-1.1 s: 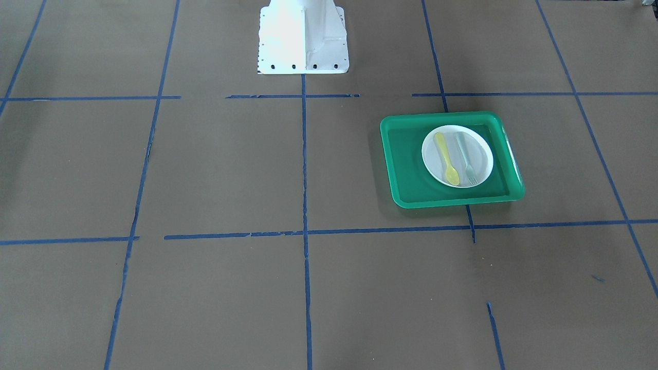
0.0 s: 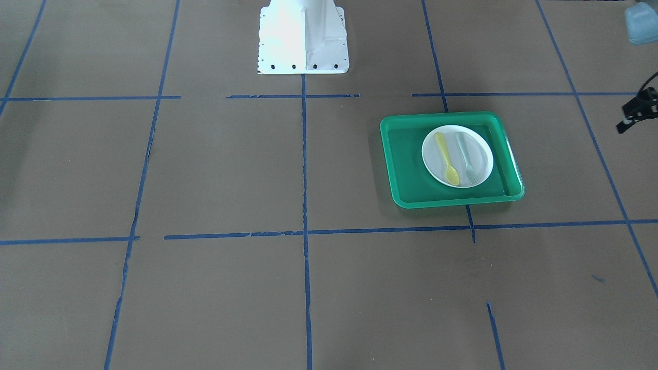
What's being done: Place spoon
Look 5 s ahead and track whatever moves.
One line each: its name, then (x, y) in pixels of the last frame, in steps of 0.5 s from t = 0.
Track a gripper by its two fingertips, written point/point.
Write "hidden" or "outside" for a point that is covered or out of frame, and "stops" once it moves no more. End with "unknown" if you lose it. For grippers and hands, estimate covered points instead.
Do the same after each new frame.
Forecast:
yellow plastic spoon: (447, 159) (447, 159) (447, 159) (447, 159) (447, 159) (447, 159) (447, 159) (445, 158) (436, 162) (424, 166) (416, 166)
black robot gripper: (619, 132)/(626, 126) (522, 147)/(530, 141) (456, 157)/(465, 151) (449, 157)/(459, 153) (442, 156)/(453, 154) (440, 156)/(450, 155) (440, 156)/(449, 155) (440, 155)/(448, 154) (430, 159)/(438, 158) (417, 162)/(426, 162) (406, 162)/(418, 161)

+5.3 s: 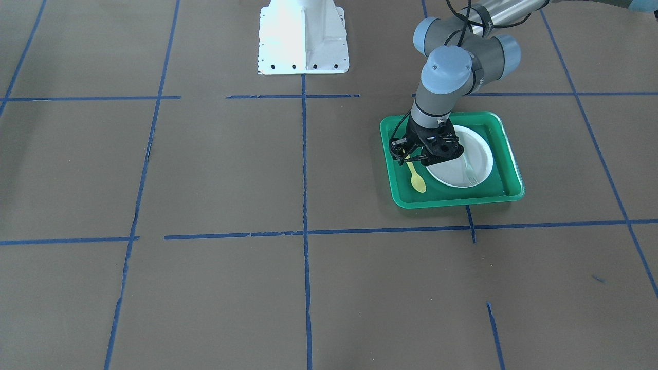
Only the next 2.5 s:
black robot gripper: (401, 162)/(413, 160) (467, 162)/(478, 157) (552, 158)/(561, 151) (647, 149)/(655, 144) outside outside

